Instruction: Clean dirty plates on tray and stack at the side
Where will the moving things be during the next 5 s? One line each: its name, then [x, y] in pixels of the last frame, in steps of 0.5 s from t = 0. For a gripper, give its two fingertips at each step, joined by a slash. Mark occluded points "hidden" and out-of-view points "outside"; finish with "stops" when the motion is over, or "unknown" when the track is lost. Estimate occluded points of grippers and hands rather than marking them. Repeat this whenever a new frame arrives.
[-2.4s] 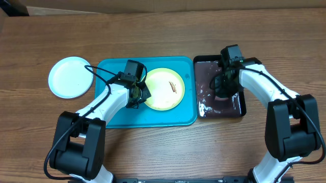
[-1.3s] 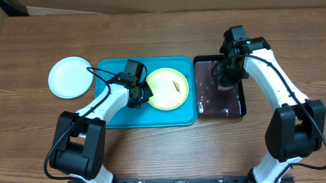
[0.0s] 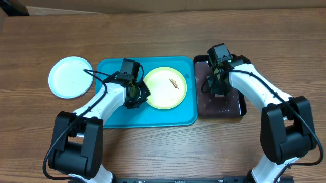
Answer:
green sponge: [220, 88] [211, 72] hidden hidden hidden [171, 90] [167, 92] [194, 84] [220, 82] stops
robot's right gripper: [220, 87]/[220, 87] [209, 69]/[209, 69] [176, 72]/[176, 72] [179, 79]/[179, 79] [179, 82]/[179, 82] [172, 87]/[172, 87] [162, 96]/[162, 96] [196, 74]/[196, 74] [219, 81]/[219, 81] [216, 84]/[229, 83] [236, 70]/[252, 73]

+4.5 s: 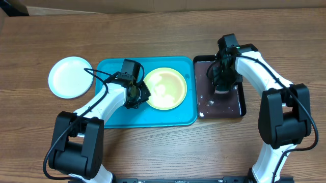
yellow plate: [165, 88] [166, 88] [167, 87] [164, 77] [169, 63] [180, 62] [198, 69] [214, 72] [216, 69] [219, 65] [217, 62]
robot's left gripper: [142, 100]/[146, 98] [144, 100]/[147, 99] [148, 100]/[148, 100] [142, 84]/[142, 84] [143, 63]/[143, 63] [156, 61]/[156, 61] [175, 65]/[175, 65] [193, 65]/[193, 65] [199, 61]/[199, 61] [203, 57]/[203, 57] [199, 55]/[199, 55]
robot's right gripper: [216, 84]/[229, 83] [236, 70]/[252, 73] [244, 69]/[267, 75] stops

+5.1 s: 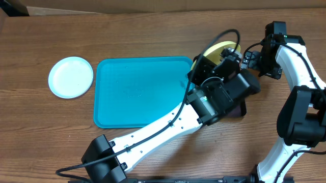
yellow plate: [216, 62] [207, 67] [135, 65] [63, 63] [66, 68] [68, 74] [70, 77] stops
robot's left gripper: [198, 56]/[198, 56] [179, 61]/[179, 61] [97, 57]/[97, 57] [48, 81]/[48, 81] [50, 92]/[57, 82] [81, 75]/[89, 63] [112, 73]/[130, 63] [120, 73]/[139, 65] stops
robot's right gripper: [244, 68]/[267, 75] [244, 68]/[267, 75] [244, 68]/[267, 75] [244, 68]/[267, 75] [244, 68]/[267, 75] [244, 68]/[267, 75] [244, 68]/[267, 75] [244, 68]/[267, 75] [244, 68]/[267, 75] [244, 65]/[268, 71] [268, 45]/[304, 50]

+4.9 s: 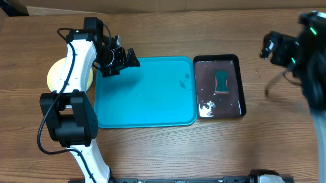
robot's left gripper: [120, 73]/[139, 65] [120, 73]/[139, 65] [119, 73]/[139, 65] [119, 73]/[139, 65] [119, 73]/[139, 65] [119, 73]/[139, 65] [119, 73]/[139, 65] [119, 73]/[139, 65] [121, 71]/[141, 64] [120, 55]/[148, 60] [93, 92]/[126, 99]
robot's right gripper: [265, 41]/[298, 47] [314, 115]/outside [288, 113]/outside [261, 98]/[292, 96] [243, 100]/[273, 95] [232, 107]/[260, 100] stops

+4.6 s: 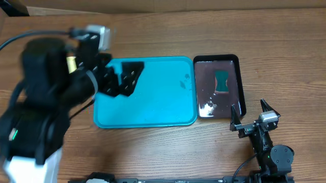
robot's left gripper: [112, 57]/[142, 63] [93, 96]/[125, 102] [77, 93]/[114, 104] [85, 98]/[115, 102] [92, 109]/[118, 106] stops

